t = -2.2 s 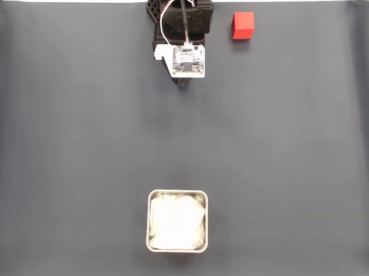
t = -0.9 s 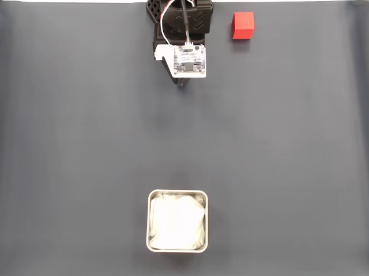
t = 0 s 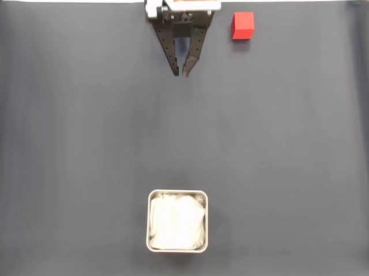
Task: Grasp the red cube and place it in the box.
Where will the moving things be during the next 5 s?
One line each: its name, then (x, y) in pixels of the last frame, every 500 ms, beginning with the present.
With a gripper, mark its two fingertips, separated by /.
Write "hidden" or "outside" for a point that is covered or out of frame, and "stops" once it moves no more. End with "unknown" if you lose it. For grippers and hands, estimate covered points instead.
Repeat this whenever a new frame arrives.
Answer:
black robot gripper: (176, 75)/(185, 76) (183, 86)/(191, 87) (207, 89)/(215, 89) (236, 81)/(244, 79) (257, 68)/(265, 65) (270, 52)/(277, 47) (281, 35)/(287, 29) (278, 24)/(282, 18) (275, 12)/(277, 8) (270, 4)/(271, 0) (258, 8)/(260, 0)

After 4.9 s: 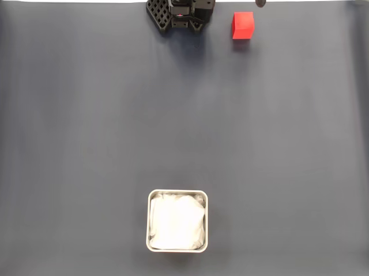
red cube: (243, 25) (243, 25) (243, 25) (243, 25) (243, 25) (243, 25) (243, 25) (243, 25) (243, 29) (243, 30) (251, 28)
black robot gripper: (261, 7)/(262, 0) (248, 12)/(251, 0) (247, 21)/(248, 0) (248, 30)/(249, 0) (247, 39)/(247, 4) (242, 43)/(243, 9) (240, 45)/(241, 12) (240, 45)/(240, 15) (241, 45)/(241, 23) (241, 44)/(242, 24) (248, 43)/(250, 21)

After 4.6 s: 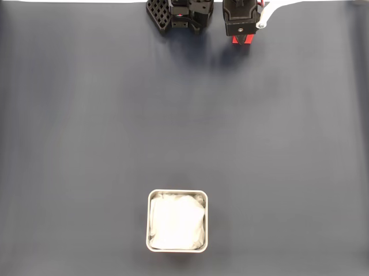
red cube: (243, 30) (252, 28) (262, 28) (271, 38) (273, 61) (264, 90) (248, 119) (232, 149) (210, 179) (201, 200) hidden
black robot gripper: (242, 44)/(242, 24) (250, 42)/(252, 21) (259, 42)/(262, 20) (266, 51)/(273, 29) (264, 72)/(279, 53) (251, 99)/(271, 84) (234, 126)/(257, 114) (216, 153)/(242, 145) (194, 181)/(222, 179) (184, 202)/(212, 202) (166, 211)/(194, 213)

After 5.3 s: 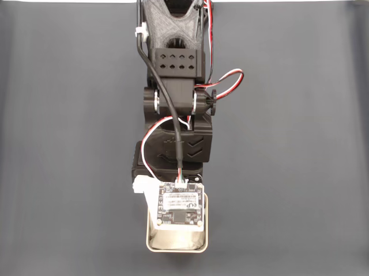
black robot gripper: (160, 214)/(187, 217) (158, 216)/(185, 219) (159, 219)/(186, 222) (160, 223)/(187, 225) (158, 222)/(209, 223) (158, 222)/(218, 223) (163, 216)/(204, 217) (172, 205)/(181, 206) (174, 128)/(181, 129) (174, 99)/(180, 101) (178, 84)/(184, 86)

